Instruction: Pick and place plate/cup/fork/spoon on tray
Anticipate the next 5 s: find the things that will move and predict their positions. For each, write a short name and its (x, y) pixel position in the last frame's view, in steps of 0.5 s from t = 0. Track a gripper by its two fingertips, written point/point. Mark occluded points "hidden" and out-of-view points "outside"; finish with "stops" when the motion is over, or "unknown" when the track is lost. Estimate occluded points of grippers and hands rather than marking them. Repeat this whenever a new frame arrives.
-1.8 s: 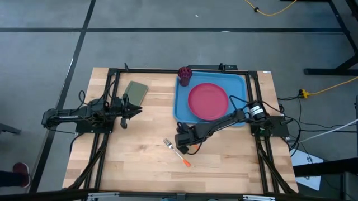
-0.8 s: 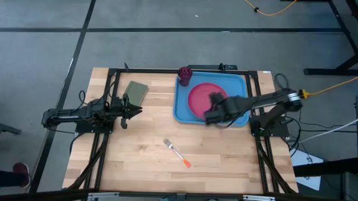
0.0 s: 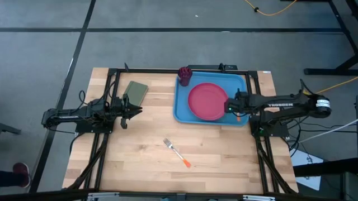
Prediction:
robot's right gripper: (237, 107)/(237, 107) (236, 104)/(237, 104) (236, 105)/(237, 105) (234, 103)/(236, 103) (206, 101)/(207, 100) (192, 128)/(192, 126) (177, 138)/(178, 137) (176, 145)/(176, 143) (178, 141)/(179, 140) (180, 143)/(181, 142) (181, 145)/(183, 144)

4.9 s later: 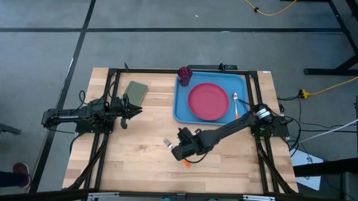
fork with orange handle: (177, 153) (177, 153) (177, 153) (178, 152) (180, 150) (189, 141) (208, 129) (220, 118) (233, 108) (232, 106) (230, 106)
robot's right gripper: (181, 143)/(183, 142) (177, 150)/(179, 148) (175, 154)/(177, 152) (175, 153)/(176, 151) (179, 149)/(179, 148) (186, 140)/(186, 140) (206, 121)/(206, 121) (225, 108)/(226, 108) (234, 105)/(235, 105) (231, 103)/(232, 104) (229, 105)/(229, 105)

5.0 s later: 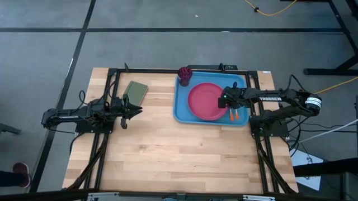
robot's right gripper: (229, 105)/(229, 105) (228, 105)/(229, 105) (228, 104)/(230, 104) (223, 97)/(224, 97) (216, 107)/(216, 105) (221, 112)/(221, 110) (223, 115)/(223, 113) (225, 116)/(225, 114) stops

